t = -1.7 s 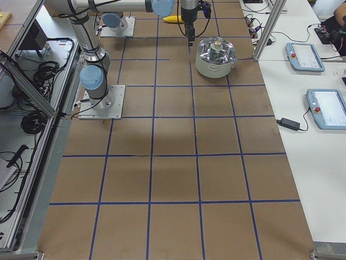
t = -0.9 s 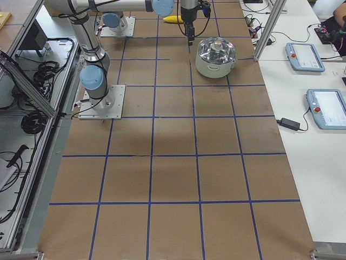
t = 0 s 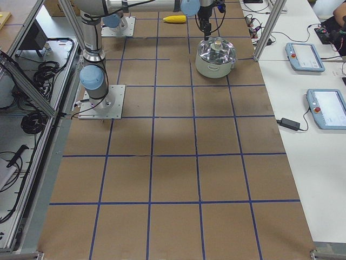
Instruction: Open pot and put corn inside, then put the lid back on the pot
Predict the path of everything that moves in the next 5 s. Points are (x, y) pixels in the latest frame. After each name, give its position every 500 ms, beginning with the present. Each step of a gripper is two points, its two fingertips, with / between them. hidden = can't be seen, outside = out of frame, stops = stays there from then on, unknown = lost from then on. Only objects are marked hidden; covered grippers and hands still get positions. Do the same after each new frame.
glass pot lid: (216, 50) (216, 50) (216, 50) (216, 50) (216, 50) (217, 49) (217, 47) (218, 45) (202, 40) (185, 36) (185, 37)
robot's left gripper: outside outside outside outside outside outside outside outside outside (182, 5)/(181, 11) (183, 14)/(181, 20)
robot's right gripper: (203, 31)/(207, 40) (215, 33)/(220, 42) (220, 36)/(224, 45) (219, 39)/(223, 48) (216, 41)/(220, 50) (217, 43)/(219, 49) (218, 43)/(220, 48) (218, 38)/(221, 43) (198, 26)/(201, 31) (184, 28)/(187, 34) (184, 30)/(187, 36)

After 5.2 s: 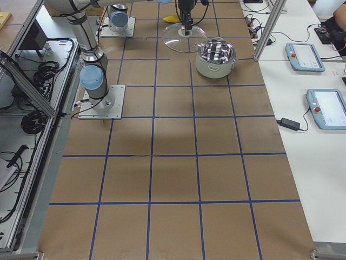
glass pot lid: (185, 38) (188, 38) (193, 40) (196, 41) (198, 42) (198, 43) (198, 43) (200, 42) (202, 40) (206, 38) (218, 40)
yellow corn cob: (175, 19) (175, 19) (181, 16) (191, 16) (205, 24) (215, 38) (216, 44) (216, 49) (217, 55) (218, 60) (218, 60)
robot's left gripper: (182, 16)/(181, 21) (182, 18)/(181, 22) (186, 17)/(186, 19) (197, 15)/(197, 16) (217, 21)/(217, 23) (222, 36)/(222, 38) (224, 40)/(224, 43) (224, 34)/(225, 41) (221, 15)/(221, 21) outside outside
robot's right gripper: (185, 30)/(187, 35) (188, 30)/(191, 36) (194, 32)/(196, 37) (198, 33)/(201, 38) (198, 35)/(201, 40) (198, 35)/(201, 40) (198, 35)/(201, 40) (198, 35)/(201, 40) (200, 32)/(203, 37) (205, 30)/(208, 36) (218, 33)/(221, 39)

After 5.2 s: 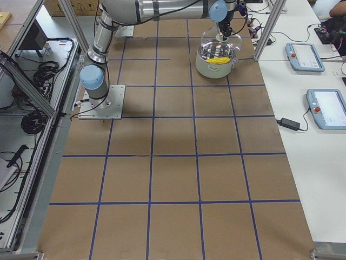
glass pot lid: (222, 41) (221, 43) (221, 45) (219, 47) (219, 49) (218, 49) stops
robot's right gripper: (221, 34)/(224, 40) (223, 37)/(226, 42) (221, 39)/(224, 44) (220, 41)/(222, 46) (220, 43)/(222, 48) (218, 43)/(221, 48) (217, 44)/(220, 49) (216, 44)/(219, 49) (218, 41)/(222, 48) (220, 36)/(225, 45) (214, 38)/(219, 47)

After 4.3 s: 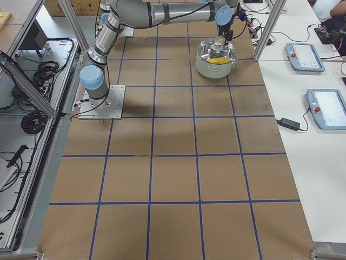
robot's right gripper: (221, 36)/(226, 45) (216, 37)/(221, 46) (212, 38)/(217, 47) (212, 37)/(217, 46) (213, 36)/(218, 45) (215, 36)/(220, 45) (213, 36)/(218, 45) (214, 34)/(220, 43) (221, 30)/(226, 39) (212, 31)/(217, 41) (203, 33)/(206, 43)

